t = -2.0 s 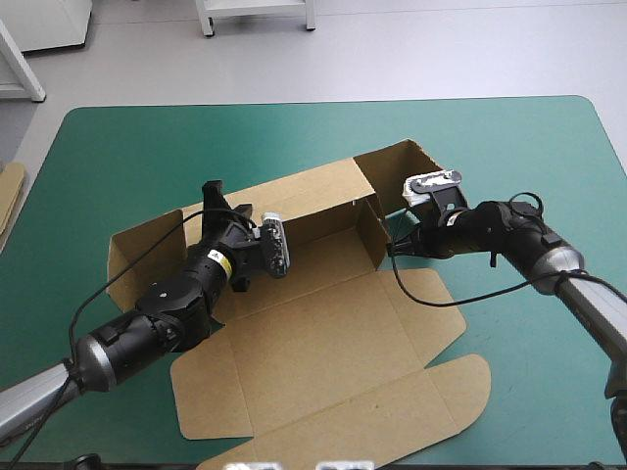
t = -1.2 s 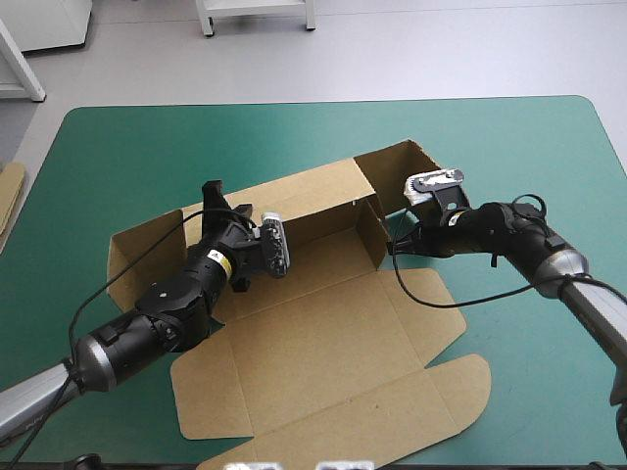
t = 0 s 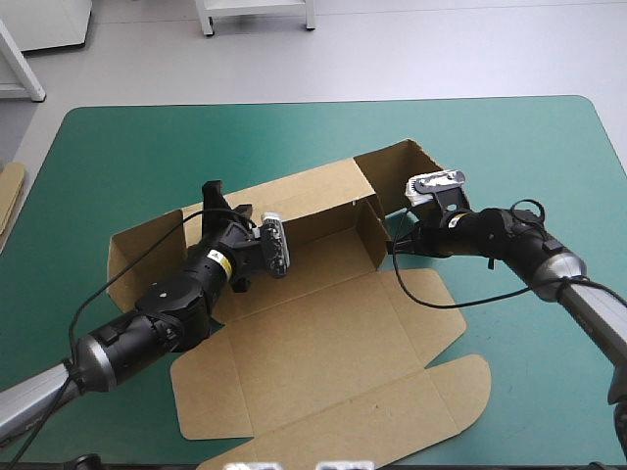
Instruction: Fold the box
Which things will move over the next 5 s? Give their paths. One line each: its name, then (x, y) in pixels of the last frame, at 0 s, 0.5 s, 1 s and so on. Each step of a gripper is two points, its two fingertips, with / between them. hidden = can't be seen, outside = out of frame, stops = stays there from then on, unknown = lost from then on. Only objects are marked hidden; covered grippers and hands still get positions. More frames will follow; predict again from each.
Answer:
right gripper: (390, 243)/(391, 249) (384, 212)/(385, 218) (400, 153)/(401, 159) (384, 122)/(385, 128) (392, 107)/(393, 115) (405, 115)/(405, 123) (402, 126)/(402, 134) (397, 141)/(398, 148) (402, 156)/(404, 161) (399, 182)/(401, 188) (394, 202)/(395, 209)

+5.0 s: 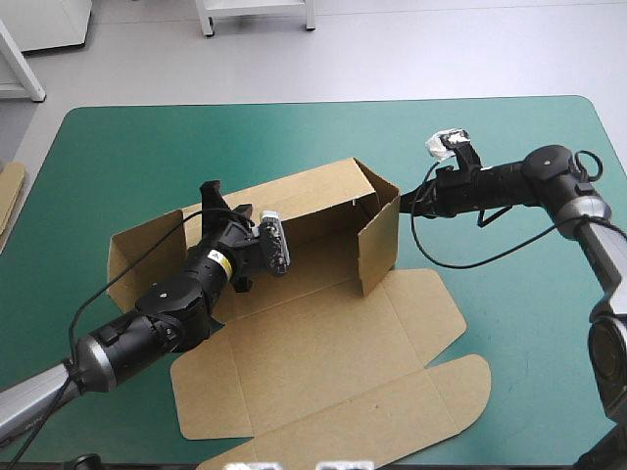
left gripper: (231, 220)/(236, 225) (231, 220)/(236, 225) (231, 220)/(236, 225) (231, 220)/(236, 225) (232, 217)/(236, 222) (232, 209)/(234, 216) (224, 203)/(226, 210) (224, 203)/(226, 210) (229, 207)/(231, 214) (233, 211)/(235, 218) (241, 215)/(244, 227)
right gripper: (394, 202)/(395, 209) (387, 216)/(389, 224) (380, 228)/(383, 236) (368, 234)/(371, 243) (356, 239)/(360, 248) (344, 232)/(350, 241) (331, 223)/(337, 232) (329, 217)/(336, 226) (331, 217)/(339, 224) (334, 217)/(341, 222) (335, 217)/(343, 221)

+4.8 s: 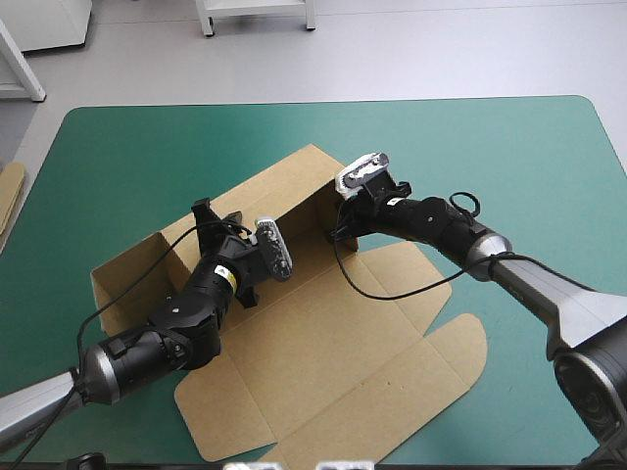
brown cardboard box: (296, 312) (295, 312) (290, 311) (295, 306) (312, 302) (331, 304) (338, 309) (342, 309) stops
left gripper: (236, 213)/(238, 220) (248, 217)/(254, 238) (251, 223)/(273, 248) (205, 202)/(240, 226) (120, 178)/(160, 192) (63, 179)/(98, 180) (62, 182)/(79, 182) (72, 180)/(78, 181) (75, 181)/(81, 182) stops
right gripper: (335, 217)/(343, 221) (335, 216)/(343, 220) (335, 215)/(343, 219) (343, 213)/(350, 217) (361, 212)/(368, 215) (387, 211)/(393, 213) (407, 207)/(414, 209) (417, 202)/(424, 204) (404, 199)/(412, 200) (394, 195)/(405, 195) (393, 195)/(416, 192)

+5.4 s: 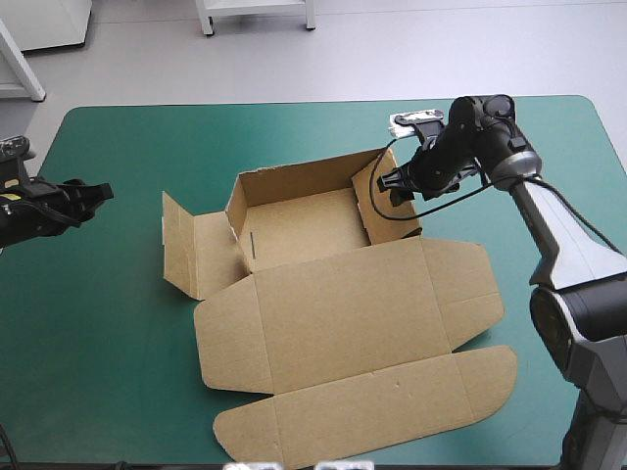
brown cardboard box: (344, 307) (344, 307) (344, 307) (349, 289) (366, 258) (358, 229) (333, 209) (320, 217) (337, 228) (350, 235) (361, 240)
left gripper: (77, 181)/(83, 183) (78, 182)/(84, 184) (78, 182)/(84, 184) (80, 183)/(86, 185) (83, 184)/(89, 186) (113, 182)/(116, 185) (150, 179)/(150, 184) (178, 170)/(178, 176) (212, 163)/(212, 169) (232, 146)/(232, 153) (248, 128)/(250, 136)
right gripper: (395, 203)/(426, 197) (396, 209)/(418, 204) (397, 214)/(409, 211) (408, 197)/(417, 194) (433, 171)/(441, 169) (452, 140)/(460, 140) (457, 111)/(464, 113) (434, 122)/(442, 124) (429, 139)/(437, 140) (430, 147)/(437, 147) (430, 153)/(438, 153)

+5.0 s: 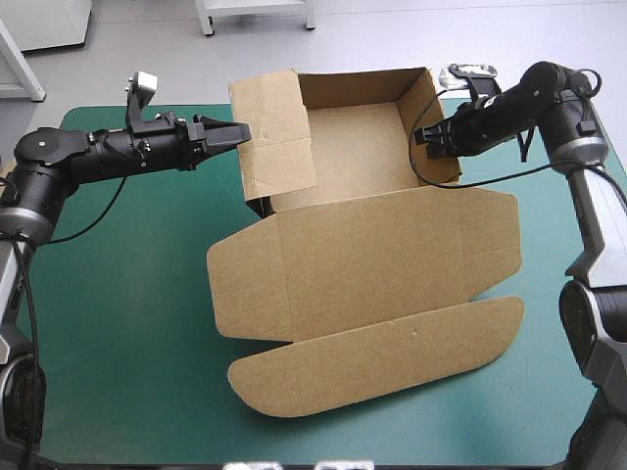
brown cardboard box: (362, 240) (356, 247) (359, 247) (354, 252) (351, 254) (354, 252) (356, 251) (352, 251) (344, 259) (336, 274) (333, 286)
left gripper: (248, 128)/(250, 136) (261, 138)/(263, 147) (275, 149)/(276, 157) (272, 157)/(273, 164) (267, 170)/(268, 177) (268, 175)/(268, 182) (265, 174)/(261, 178) (257, 174)/(250, 175) (254, 178)/(247, 179) (250, 189)/(244, 190) (252, 202)/(245, 203)
right gripper: (430, 153)/(438, 153) (419, 158)/(427, 158) (420, 160)/(428, 160) (412, 165)/(420, 164) (408, 166)/(416, 165) (411, 166)/(419, 165) (415, 165)/(423, 164) (415, 167)/(423, 166) (408, 176)/(415, 175) (400, 190)/(407, 189) (395, 204)/(403, 203)

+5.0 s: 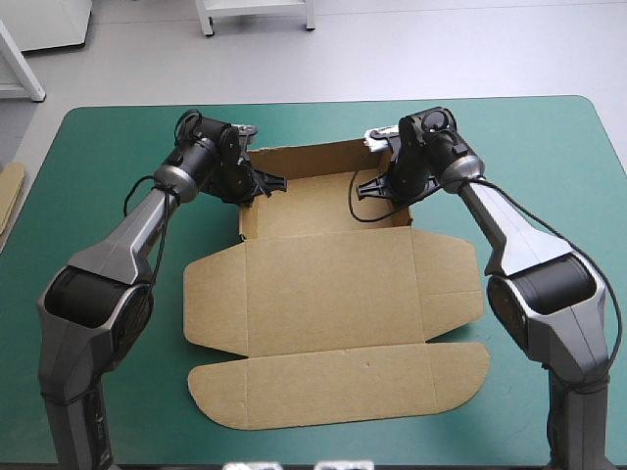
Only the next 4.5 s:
left gripper: (252, 202)/(245, 203) (252, 202)/(245, 203) (265, 203)/(238, 204) (273, 199)/(233, 199) (270, 168)/(242, 180) (255, 151)/(254, 174) (207, 189)/(237, 200) (163, 221)/(214, 231) (145, 249)/(186, 257) (125, 279)/(147, 281)
right gripper: (395, 204)/(403, 203) (395, 204)/(403, 203) (382, 207)/(408, 204) (373, 201)/(411, 197) (375, 179)/(411, 174) (386, 178)/(420, 173) (404, 204)/(433, 196) (402, 194)/(423, 187) (391, 189)/(413, 184) (385, 198)/(413, 195)

